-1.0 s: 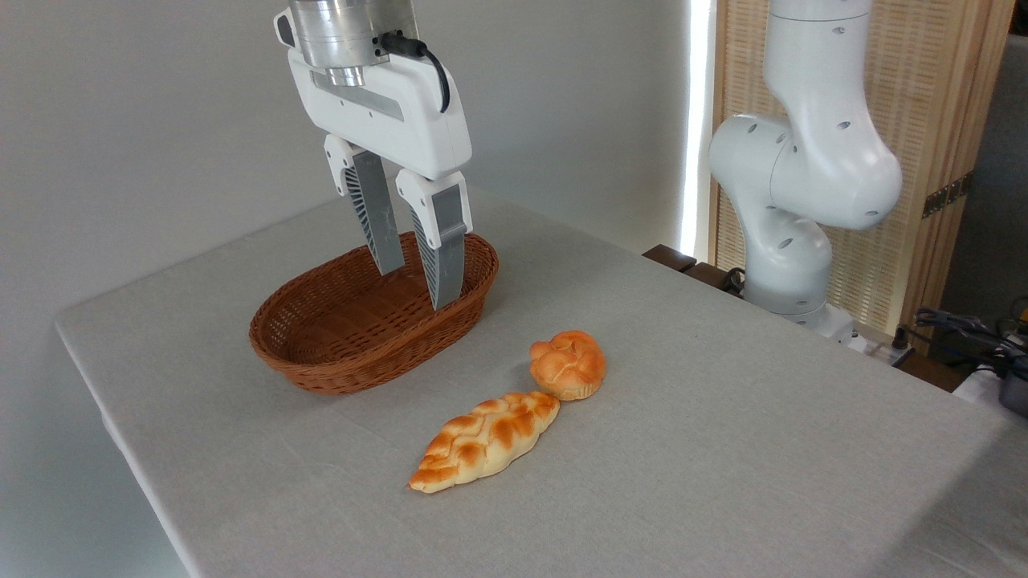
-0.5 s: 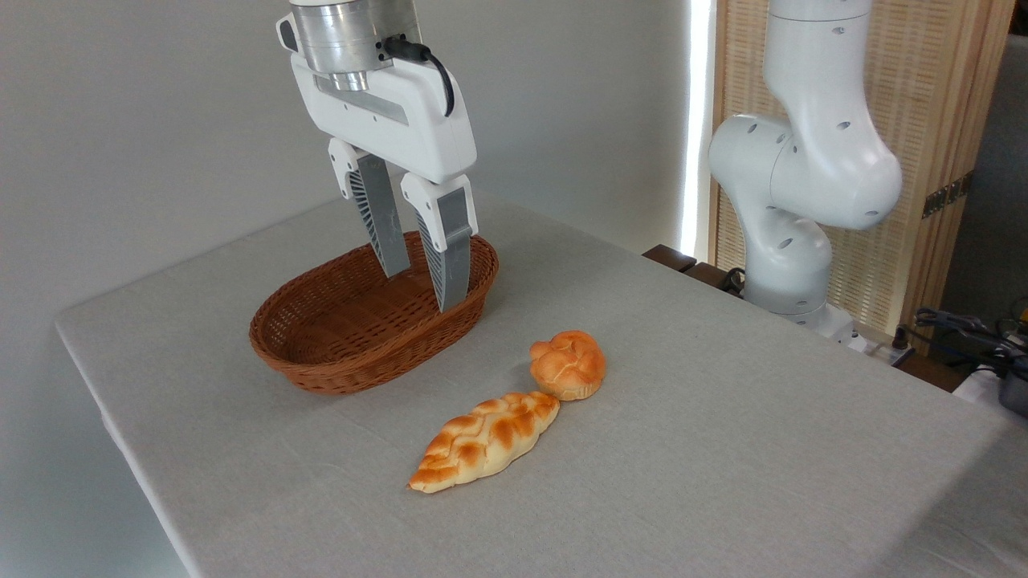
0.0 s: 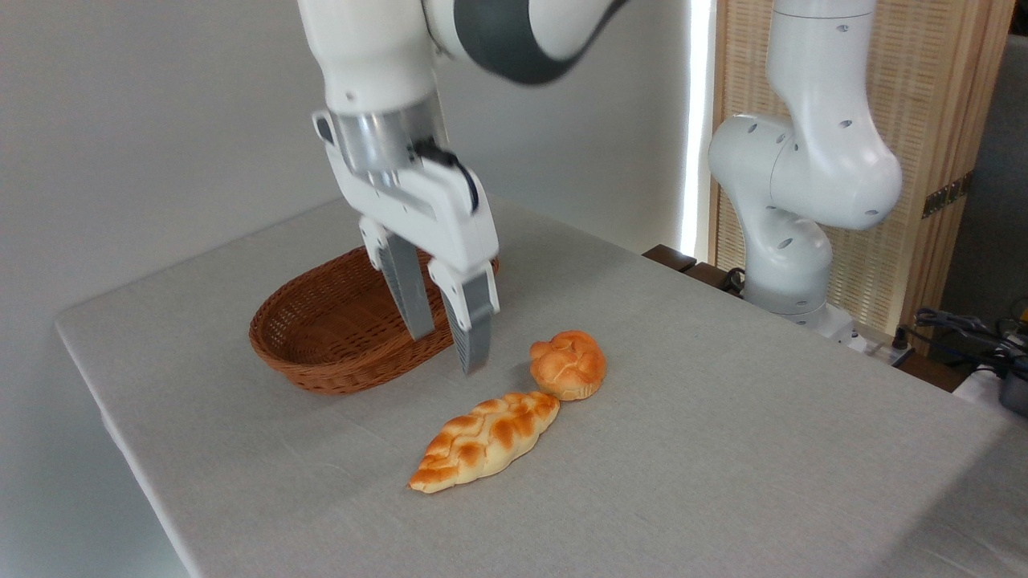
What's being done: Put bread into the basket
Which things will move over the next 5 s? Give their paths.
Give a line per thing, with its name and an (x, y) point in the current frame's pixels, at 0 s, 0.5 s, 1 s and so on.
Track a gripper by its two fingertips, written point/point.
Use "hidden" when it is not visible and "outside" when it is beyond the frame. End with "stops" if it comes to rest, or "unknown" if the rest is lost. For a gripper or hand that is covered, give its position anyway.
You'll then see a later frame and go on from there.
long braided bread loaf: (483, 440) (485, 441) (488, 440) (485, 439) (439, 385) (363, 312) (331, 324) (317, 330) stops
white gripper with grey fingers: (422, 334)/(474, 369) (453, 401)/(502, 438) (465, 418)/(511, 458) (468, 423)/(507, 455) (432, 378)/(457, 397) (359, 307)/(380, 324) (325, 319)/(343, 338) (294, 280)/(314, 302) (300, 279)/(335, 307) (366, 281)/(416, 315) (386, 273)/(440, 310)

